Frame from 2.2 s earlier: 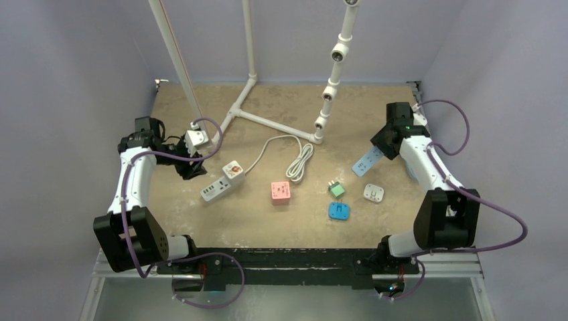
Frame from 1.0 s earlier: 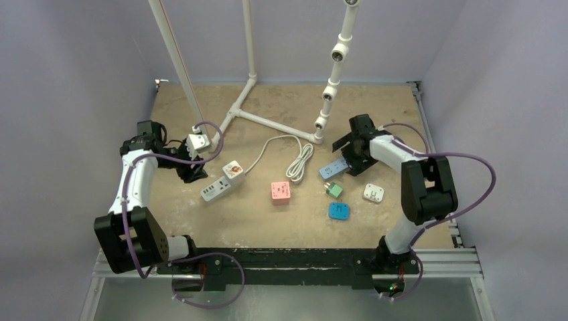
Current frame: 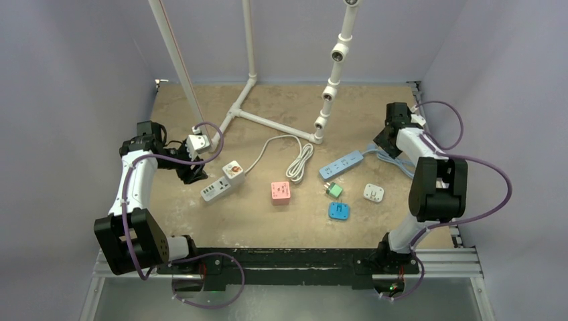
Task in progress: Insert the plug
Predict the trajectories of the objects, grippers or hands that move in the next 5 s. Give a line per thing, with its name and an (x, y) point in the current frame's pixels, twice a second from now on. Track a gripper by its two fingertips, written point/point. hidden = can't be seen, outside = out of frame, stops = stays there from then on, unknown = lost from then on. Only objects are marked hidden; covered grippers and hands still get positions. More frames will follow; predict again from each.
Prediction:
robot's left gripper: (202, 162)/(207, 176) (202, 162)/(207, 176) (202, 162)/(207, 176) (202, 162)/(207, 175) (202, 159)/(208, 173) (202, 151)/(209, 170) (201, 148)/(210, 171) (200, 147)/(210, 171) (207, 150)/(214, 176) (214, 153)/(218, 180) (214, 153)/(217, 181)
robot's right gripper: (381, 145)/(390, 154) (378, 164)/(384, 170) (391, 134)/(391, 134) (386, 161)/(386, 161) (382, 156)/(388, 161) (306, 152)/(332, 157) (268, 204)/(294, 197) (269, 203)/(289, 196) (280, 191)/(284, 190) (269, 179)/(287, 172) (266, 195)/(292, 190)

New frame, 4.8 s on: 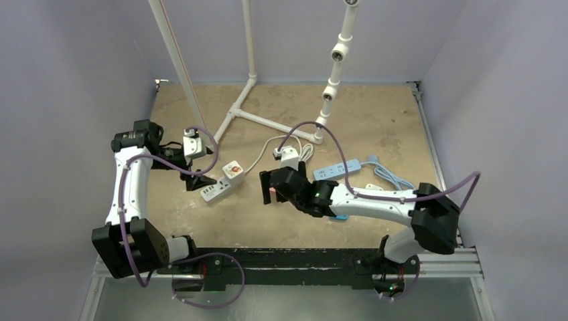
pink cube plug adapter: (278, 191) hidden hidden hidden hidden hidden (244, 165) (233, 170) (228, 173) (229, 172) (234, 159)
robot's left gripper: (214, 153)/(217, 181) (213, 155)/(216, 183) (213, 155)/(216, 183) (213, 155)/(216, 183) (213, 156)/(216, 183) (212, 146)/(215, 177) (214, 151)/(217, 184) (220, 158)/(221, 192) (225, 158)/(225, 189) (230, 161)/(228, 183) (232, 152)/(237, 168)
robot's right gripper: (264, 190)/(289, 182) (264, 192)/(290, 189) (270, 188)/(294, 187) (287, 189)/(310, 191) (286, 188)/(302, 188) (269, 178)/(286, 175) (241, 175)/(250, 166) (234, 182)/(239, 174) (229, 176)/(233, 169) (228, 174)/(233, 168) (255, 145)/(269, 131)

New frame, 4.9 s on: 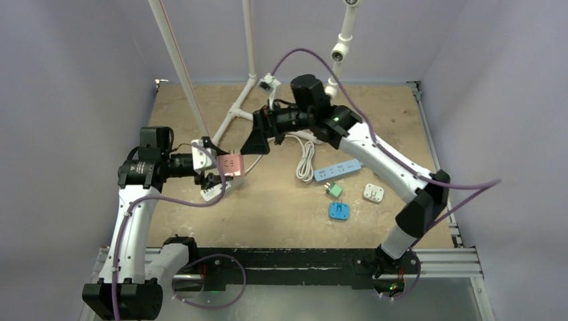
pink cube plug adapter: (231, 165) (242, 144) (241, 139) (240, 136) (260, 139) (284, 144) (301, 153) (319, 160) (346, 165) stops
robot's left gripper: (230, 156)/(233, 176) (236, 139)/(242, 143) (236, 134)/(241, 134) (235, 136)/(240, 135) (234, 138)/(242, 137) (225, 123)/(239, 135) (240, 142)/(254, 157) (240, 147)/(255, 165) (238, 149)/(253, 168) (238, 150)/(252, 169) (234, 153)/(250, 172)
robot's right gripper: (241, 151)/(253, 138) (264, 153)/(281, 133) (234, 159)/(253, 134) (231, 146)/(254, 124) (236, 150)/(250, 135) (283, 148)/(297, 133) (319, 149)/(334, 145) (312, 163)/(322, 161) (341, 164)/(357, 165) (341, 162)/(358, 163) (338, 162)/(353, 162)

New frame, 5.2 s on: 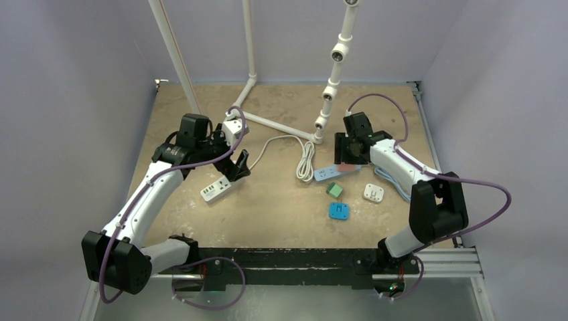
pink cube plug adapter: (346, 162) (346, 162) (345, 162) (345, 163) (344, 164) (344, 165) (344, 165) (343, 165) (352, 158) stops
robot's left gripper: (234, 153)/(250, 172) (234, 153)/(249, 172) (234, 154)/(249, 173) (233, 154)/(249, 173) (233, 154)/(249, 173) (232, 154)/(248, 172) (245, 157)/(259, 178) (285, 166)/(295, 190) (313, 168)/(322, 191) (317, 167)/(324, 186) (313, 170)/(316, 180)
robot's right gripper: (337, 161)/(353, 162) (336, 162)/(351, 162) (336, 162)/(352, 162) (336, 162)/(351, 163) (334, 163)/(350, 164) (334, 164)/(350, 166) (333, 165)/(349, 165) (334, 164)/(349, 163) (340, 154)/(356, 155) (350, 157)/(365, 160) (346, 157)/(361, 160)

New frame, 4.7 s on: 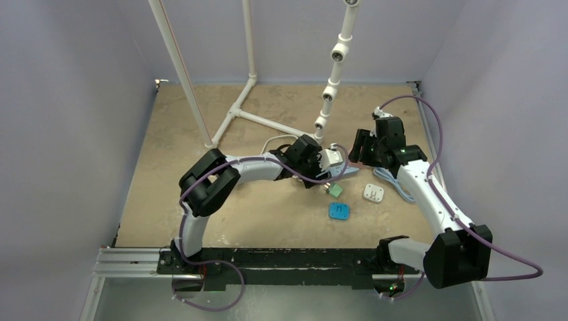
blue power strip: (336, 172) (330, 177) (327, 179) stops
pink cube plug adapter: (358, 157) (351, 157) (341, 164) (326, 167) (323, 167) hidden hidden (347, 174) (347, 179) (348, 185) (334, 184)
green plug adapter: (334, 190) (334, 191) (334, 191) (334, 191) (334, 191) (334, 191) (334, 191) (334, 191) (333, 191) (333, 191) (314, 197)
robot's left gripper: (315, 167)/(320, 182) (308, 175)/(311, 185) (301, 162)/(311, 186) (314, 153)/(321, 181) (316, 159)/(320, 180) (317, 163)/(319, 182) (315, 163)/(318, 181) (308, 158)/(315, 185) (294, 156)/(304, 182) (274, 144)/(288, 168) (274, 145)/(288, 169)
robot's right gripper: (350, 156)/(366, 159) (344, 158)/(359, 161) (335, 166)/(348, 168) (316, 170)/(326, 171) (308, 170)/(317, 171) (310, 170)/(323, 171) (313, 169)/(323, 170) (335, 168)/(350, 171) (352, 174)/(369, 175) (342, 183)/(358, 182) (316, 190)/(331, 186)

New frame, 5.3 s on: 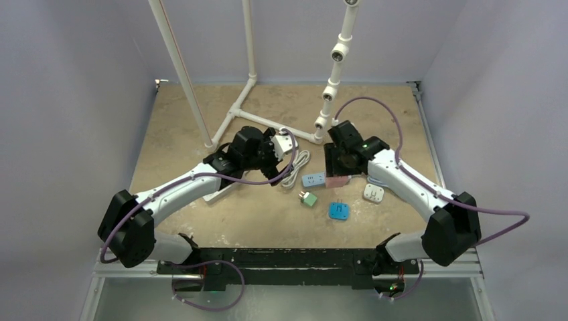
pink cube plug adapter: (336, 177) (336, 171) (336, 173) (335, 174) (335, 174) (335, 173) (334, 173) (333, 174) (332, 173) (326, 179) (323, 179)
robot's right gripper: (329, 173)/(346, 172) (331, 167)/(346, 164) (328, 169)/(344, 166) (328, 171)/(343, 168) (328, 169)/(344, 167) (328, 170)/(343, 167) (327, 169)/(342, 166) (325, 172)/(340, 169) (322, 171)/(337, 168) (313, 179)/(328, 176) (311, 178)/(326, 174)

